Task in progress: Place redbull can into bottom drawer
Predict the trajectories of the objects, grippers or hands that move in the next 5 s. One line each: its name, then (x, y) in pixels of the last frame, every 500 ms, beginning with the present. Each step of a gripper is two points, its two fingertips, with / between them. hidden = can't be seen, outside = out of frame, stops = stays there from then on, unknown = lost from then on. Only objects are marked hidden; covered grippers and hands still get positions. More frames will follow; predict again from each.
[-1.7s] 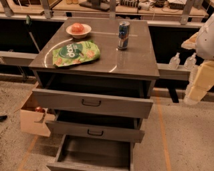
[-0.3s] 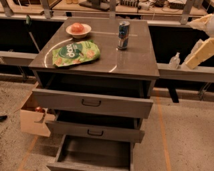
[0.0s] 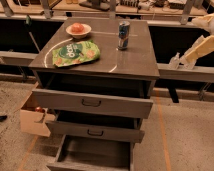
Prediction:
blue and silver Red Bull can: (123, 35) (123, 35) (123, 35) (123, 35) (123, 35) (123, 35) (123, 35) (123, 35) (123, 35) (134, 32) (157, 26)
white robot gripper with yellow fingers: (182, 61)/(193, 21) (176, 61)/(189, 23) (168, 58)/(184, 26) (156, 51)/(177, 28) (144, 45)/(166, 24) (132, 41)/(156, 22) (122, 38)/(145, 22) (117, 34)/(135, 22) (117, 29)/(121, 23) (128, 23)/(131, 18) (151, 15)/(156, 8)

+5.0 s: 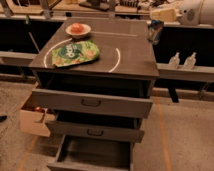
blue and silver Red Bull can: (157, 26) (158, 40) (159, 54) (158, 55) (152, 66) (141, 84) (127, 107) (117, 123) (115, 127) (103, 134) (94, 139)
white robot gripper with yellow fingers: (151, 15)/(156, 8) (156, 30)/(161, 22) (160, 45)/(165, 35) (158, 47)/(163, 37) (155, 57)/(160, 46) (146, 76)/(152, 64) (129, 104)/(135, 90) (117, 122)/(124, 108) (114, 127)/(121, 113) (103, 135)/(109, 121) (93, 141)/(98, 127)

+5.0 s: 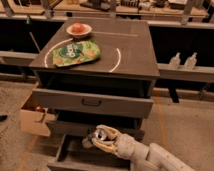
blue and silver Red Bull can: (94, 139) (89, 144) (85, 146) (86, 148) (87, 148) (89, 147) (89, 149) (88, 152) (89, 154) stops
white robot gripper with yellow fingers: (93, 141)/(98, 127) (87, 146)/(92, 133) (82, 150)/(87, 137) (83, 151)/(87, 138) (84, 151)/(88, 139) (85, 150)/(89, 139) (85, 152)/(88, 141) (84, 155)/(87, 144) (86, 157)/(88, 147) (87, 159)/(89, 149) (87, 158)/(89, 147)

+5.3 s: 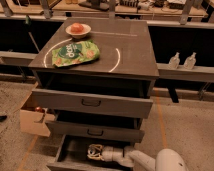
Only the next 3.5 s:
white robot gripper with yellow fingers: (88, 156)/(90, 146) (87, 155)/(90, 146) (86, 160)/(92, 143) (86, 165)/(96, 140) (88, 166)/(102, 140) (92, 167)/(107, 142) (98, 169)/(111, 147) (100, 164)/(108, 149)

